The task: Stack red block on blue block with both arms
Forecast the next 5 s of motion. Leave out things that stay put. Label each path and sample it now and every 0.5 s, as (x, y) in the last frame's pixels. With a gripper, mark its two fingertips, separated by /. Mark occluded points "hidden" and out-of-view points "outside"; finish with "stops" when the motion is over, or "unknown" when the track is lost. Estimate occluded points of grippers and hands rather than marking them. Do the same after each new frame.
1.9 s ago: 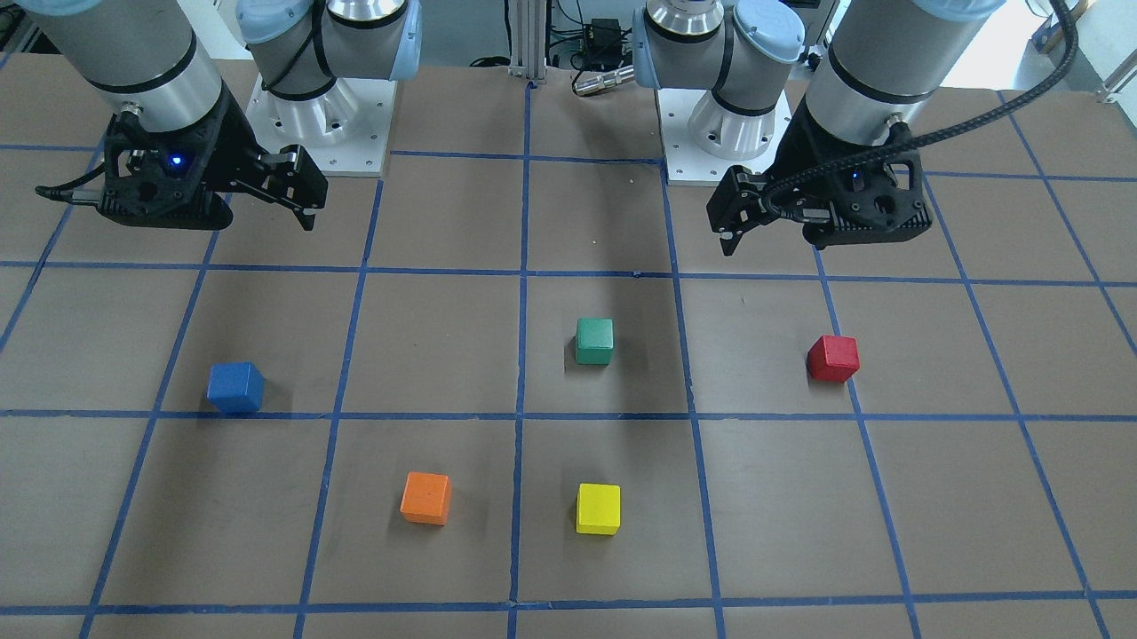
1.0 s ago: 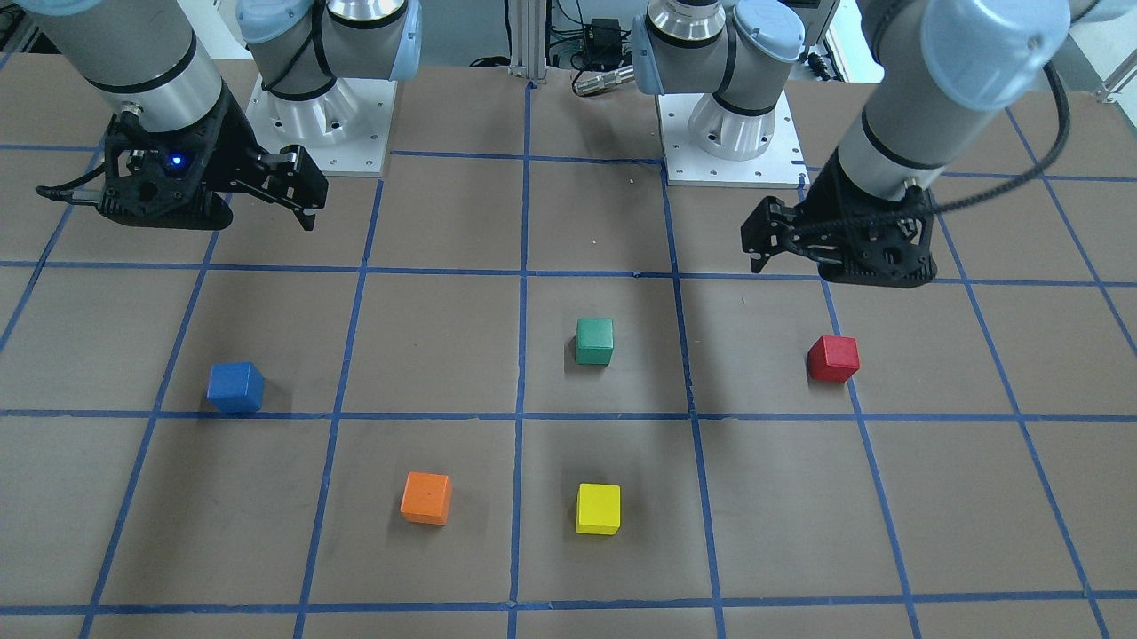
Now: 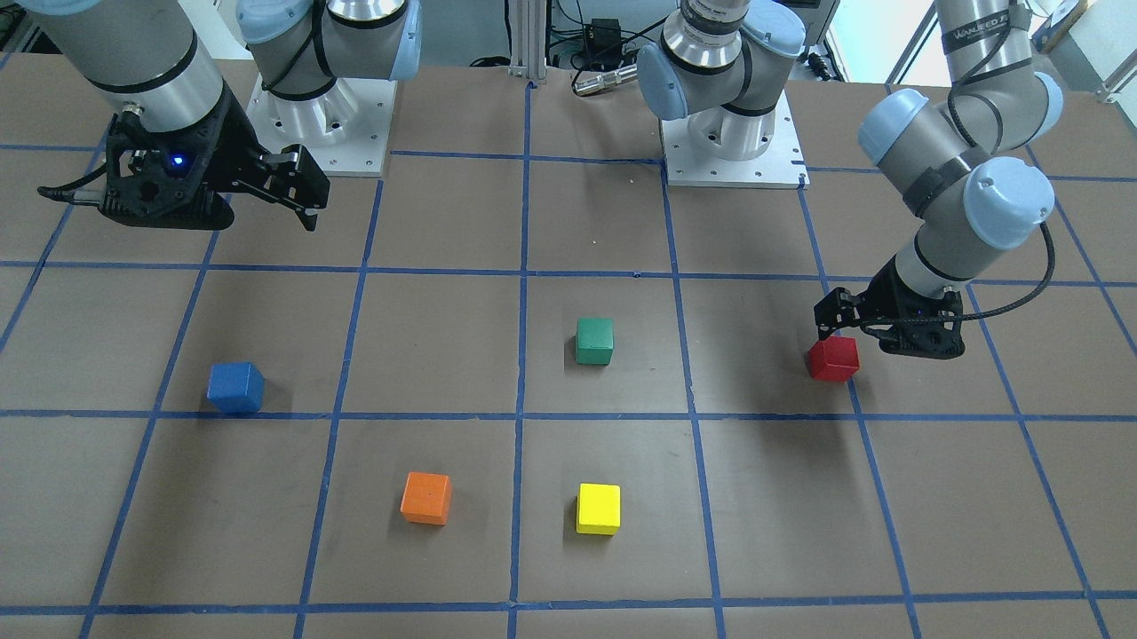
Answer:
red block: (833, 359) (836, 362) (838, 365) (754, 371) (646, 378) (560, 385) (528, 391) (511, 404) stops
robot's left gripper: (883, 341)/(823, 335) (875, 364)/(818, 356) (860, 369)/(823, 363) (810, 373)/(772, 367) (677, 381)/(637, 380) (578, 385)/(539, 383) (550, 391)/(512, 389) (555, 392)/(502, 391) (619, 391)/(546, 390) (781, 336)/(699, 326) (826, 221)/(739, 216)
robot's right gripper: (312, 225)/(225, 222) (313, 225)/(226, 222) (312, 225)/(226, 221) (313, 225)/(226, 221) (313, 225)/(226, 221) (312, 225)/(225, 221) (312, 225)/(226, 221) (312, 225)/(226, 221) (313, 225)/(227, 221) (323, 233)/(240, 228) (358, 278)/(283, 263)

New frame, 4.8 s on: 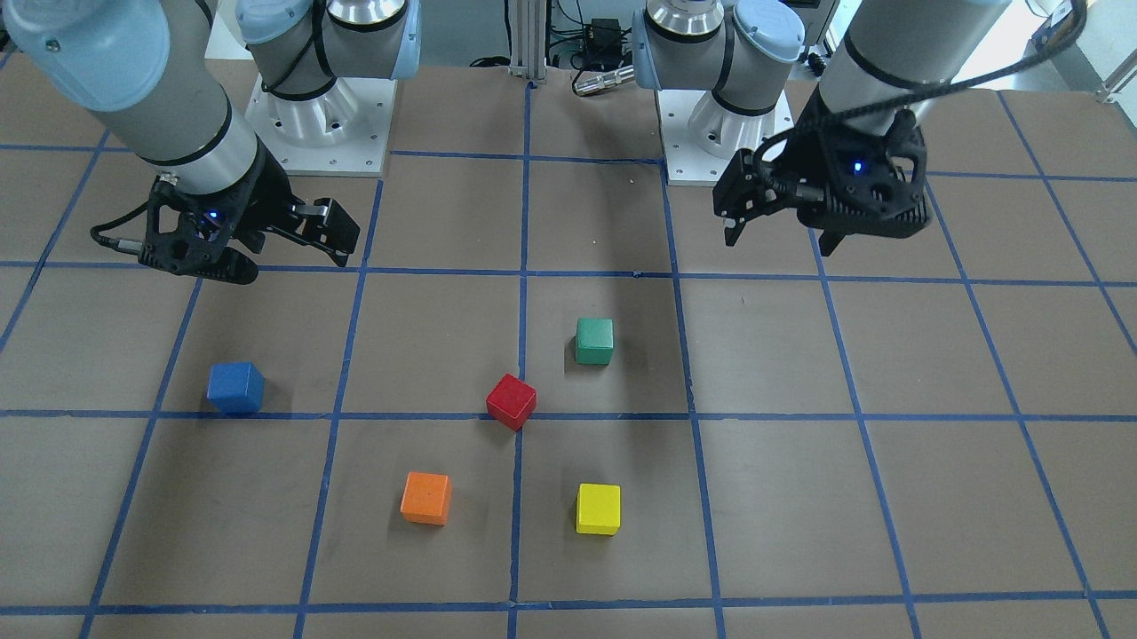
red block: (512, 401) (512, 401) (512, 401) (512, 401) (511, 404) (511, 407) (514, 409) (510, 407) (476, 392) (389, 366) (306, 356)
robot's left gripper: (818, 255)/(731, 246) (847, 193)/(759, 195) (835, 196)/(748, 197) stops
robot's right gripper: (342, 258)/(264, 246) (414, 307)/(342, 289) (484, 346)/(416, 328) (510, 378)/(446, 358) (525, 395)/(464, 373) (538, 401)/(480, 378) (541, 404)/(491, 383) (537, 399)/(504, 385) (507, 386)/(471, 373) (421, 351)/(380, 342) (317, 337)/(273, 333)

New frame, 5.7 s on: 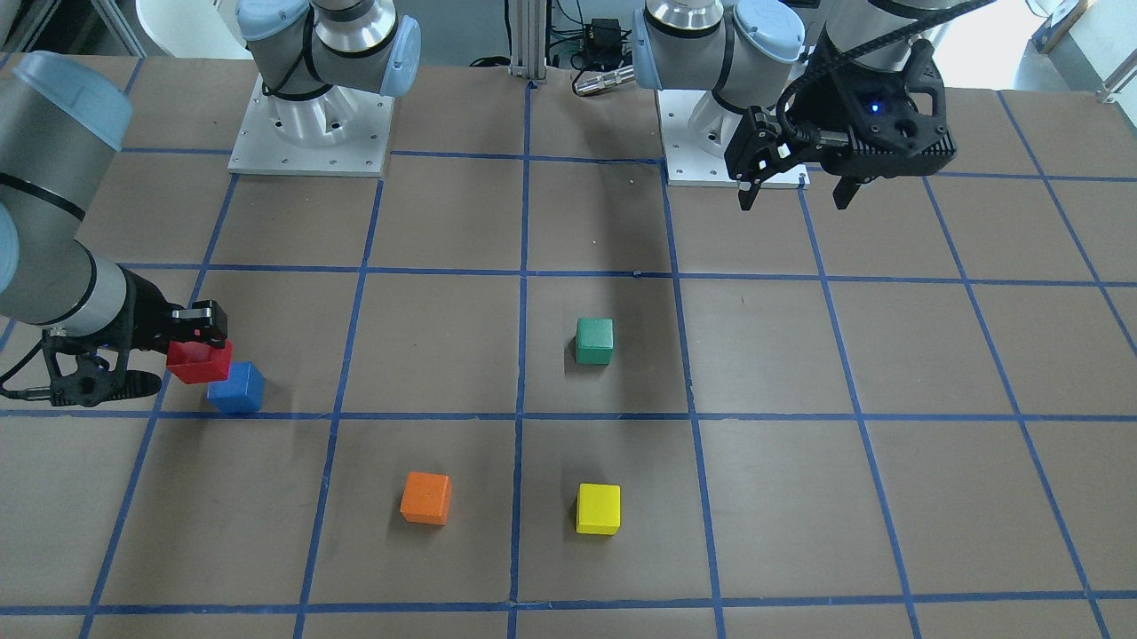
red block: (199, 359) (204, 366) (208, 373) (213, 380) stops
robot's right gripper: (223, 341)/(179, 346) (216, 360)/(173, 366) (230, 369)/(189, 371) (234, 368)/(193, 370) (233, 365)/(192, 367) (235, 363)/(195, 365) (244, 361)/(178, 365) (234, 350)/(159, 354) (275, 316)/(192, 321) (298, 279)/(210, 285) (306, 250)/(217, 256)

